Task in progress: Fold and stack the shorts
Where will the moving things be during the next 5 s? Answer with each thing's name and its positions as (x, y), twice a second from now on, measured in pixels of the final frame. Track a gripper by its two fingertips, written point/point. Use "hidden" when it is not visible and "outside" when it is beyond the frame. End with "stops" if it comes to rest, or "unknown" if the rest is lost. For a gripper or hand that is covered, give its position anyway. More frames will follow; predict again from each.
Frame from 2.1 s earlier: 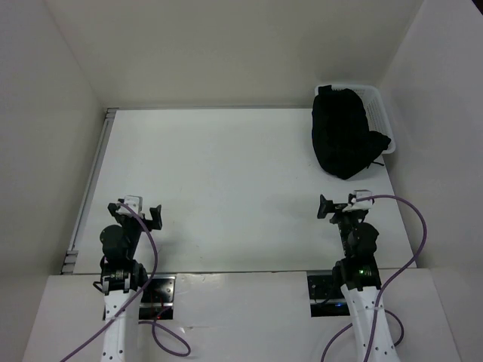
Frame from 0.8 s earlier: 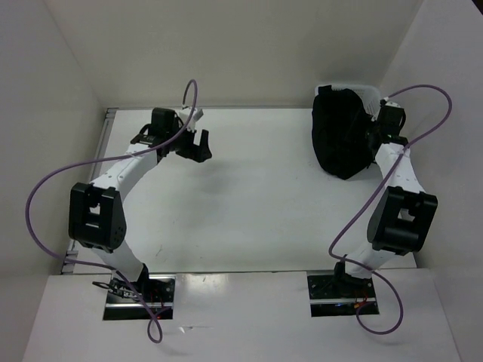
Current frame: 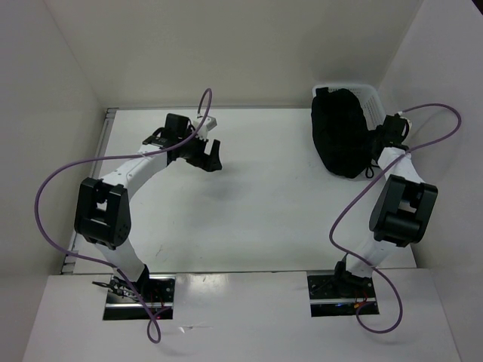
black shorts: (343, 134) (343, 131) (341, 123) (278, 118) (232, 125) (243, 167) (243, 167) (241, 157) (237, 129) (230, 111) (231, 161)
robot's left gripper: (205, 159)/(221, 167) (205, 159)/(221, 167) (205, 157)/(221, 165) (178, 127)/(198, 135) (146, 129)/(170, 134) (172, 186)/(193, 193) (176, 201)/(196, 210) (189, 203)/(189, 203) (156, 108)/(156, 108) (107, 87)/(107, 87) (113, 81)/(113, 81)
robot's right gripper: (365, 149)/(371, 153) (363, 142)/(370, 145) (357, 113)/(365, 116) (288, 25)/(298, 23) (275, 99)/(293, 99) (282, 136)/(299, 132) (302, 170)/(317, 168) (301, 175)/(301, 175) (293, 89)/(293, 89) (302, 81)/(302, 81) (302, 103)/(302, 103)

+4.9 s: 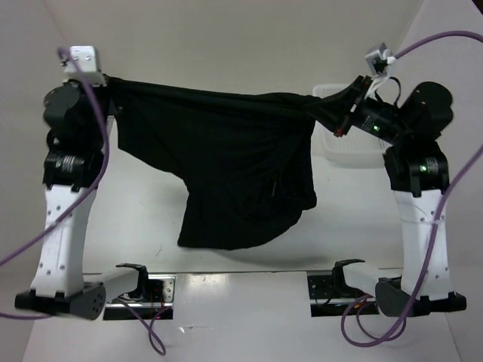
black shorts: (230, 160) (239, 169) (241, 171) (241, 171) (239, 171) (221, 166) (225, 170) stops
robot's left gripper: (109, 80)/(109, 80) (160, 127)/(160, 127) (151, 124)/(171, 126) (179, 196)/(197, 201) (201, 203)/(202, 203) (171, 175)/(171, 175) (194, 193)/(203, 197) (174, 183)/(186, 186) (186, 193)/(190, 194) (183, 189)/(188, 191) (184, 188)/(184, 188)
robot's right gripper: (304, 103)/(304, 103) (285, 125)/(286, 126) (278, 105)/(291, 107) (296, 157)/(310, 158) (298, 165)/(299, 165) (287, 183)/(287, 183) (286, 191)/(286, 191) stops

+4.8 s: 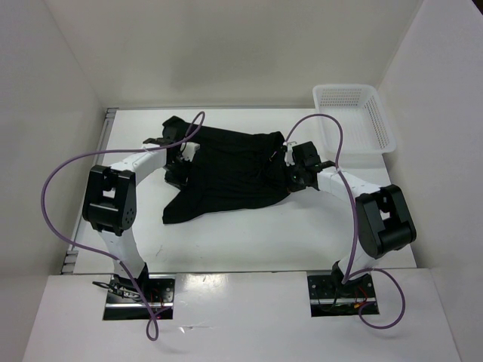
black shorts: (225, 170) (221, 170) (219, 170) (220, 170) (220, 171) (224, 179) (222, 191) (218, 196) stops
robot's left gripper: (185, 190)/(185, 190) (157, 164)/(157, 164) (144, 162)/(160, 165) (161, 217)/(174, 224) (169, 215)/(173, 217) (161, 222)/(161, 222) (149, 238)/(154, 240) (147, 160)/(161, 160) (165, 153)/(177, 153) (173, 154)/(173, 154) (150, 183)/(156, 183)
robot's right gripper: (286, 189)/(286, 189) (287, 190)/(287, 190) (282, 192)/(294, 188) (291, 178)/(301, 174) (289, 191)/(296, 188) (293, 201)/(293, 201) (292, 233)/(295, 216) (282, 163)/(294, 155) (278, 156)/(292, 153) (283, 159)/(288, 158) (286, 160)/(286, 160)

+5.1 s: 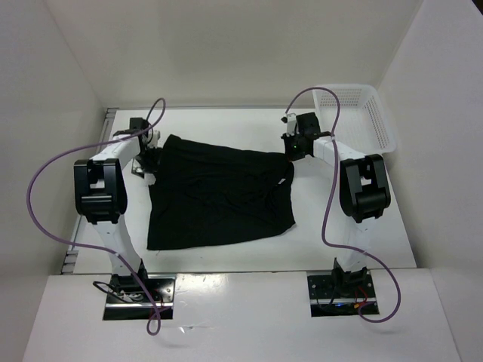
black shorts: (217, 195) (217, 195) (219, 191) (223, 190) (233, 208) (229, 218) (226, 221) (224, 225) (224, 225) (224, 225) (219, 186)
robot's left gripper: (145, 176)/(157, 177) (162, 135)/(175, 136) (174, 142)/(174, 142) (167, 107)/(167, 107) (165, 187)/(165, 187) (158, 202)/(158, 202) (154, 225)/(154, 225) (153, 234)/(153, 234) (143, 225)/(150, 226) (179, 216)/(185, 219) (174, 200)/(179, 201)
robot's right gripper: (286, 158)/(286, 158) (283, 157)/(283, 157) (282, 157)/(282, 157) (284, 133)/(284, 133) (293, 160)/(293, 160) (290, 186)/(290, 186) (287, 239)/(287, 239) (286, 252)/(284, 248) (284, 235)/(280, 218) (279, 227)/(279, 227) (271, 179)/(271, 179)

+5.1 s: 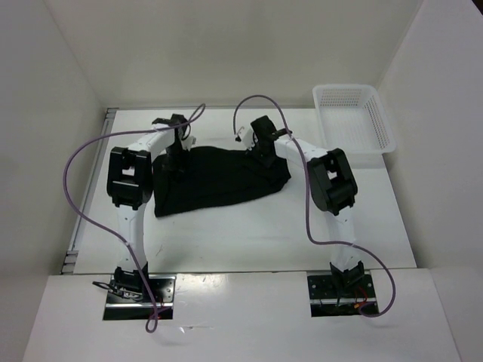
black shorts: (217, 178) (216, 165) (215, 160) (214, 156) (214, 156) (214, 156) (216, 158) (217, 161) (217, 161) (216, 161) (220, 160)
robot's left gripper: (173, 179)/(179, 181) (169, 160)/(181, 162) (146, 162)/(158, 162) (152, 167)/(161, 167) (158, 167)/(160, 167) (158, 168)/(159, 168) (159, 168)/(159, 168) (158, 168)/(158, 168) (158, 168)/(158, 168) (156, 168)/(159, 168) (153, 174)/(162, 174)
robot's right gripper: (265, 163)/(265, 163) (271, 137)/(279, 134) (267, 168)/(277, 165) (266, 170)/(277, 168) (267, 169)/(279, 167) (270, 170)/(270, 170) (283, 164)/(283, 164) (276, 192)/(289, 190) (267, 185)/(282, 193) (273, 191)/(275, 193) (278, 181)/(279, 181)

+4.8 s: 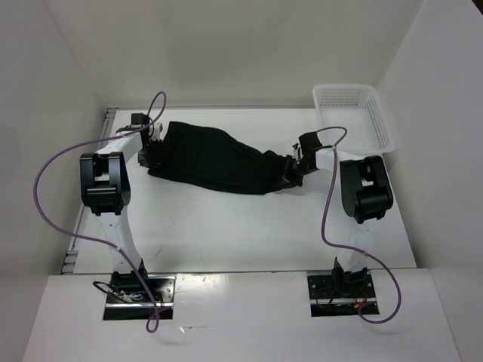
black shorts: (216, 160) (227, 160) (236, 159) (232, 156) (228, 156) (223, 157) (220, 158) stops
robot's left gripper: (153, 169)/(159, 169) (157, 168)/(167, 168) (183, 163)/(190, 164) (194, 165)/(194, 165) (194, 166)/(196, 166) (153, 159)/(163, 158) (198, 147)/(209, 149) (194, 161)/(206, 163) (202, 170)/(208, 171) (202, 159)/(202, 159) (185, 172)/(185, 172)
robot's right gripper: (275, 188)/(275, 188) (289, 174)/(290, 174) (303, 151)/(304, 151) (247, 151)/(248, 151) (206, 166)/(209, 162) (178, 173)/(187, 156) (251, 164)/(264, 155) (254, 180)/(267, 171) (253, 178)/(263, 172) (255, 173)/(255, 173) (248, 178)/(248, 178)

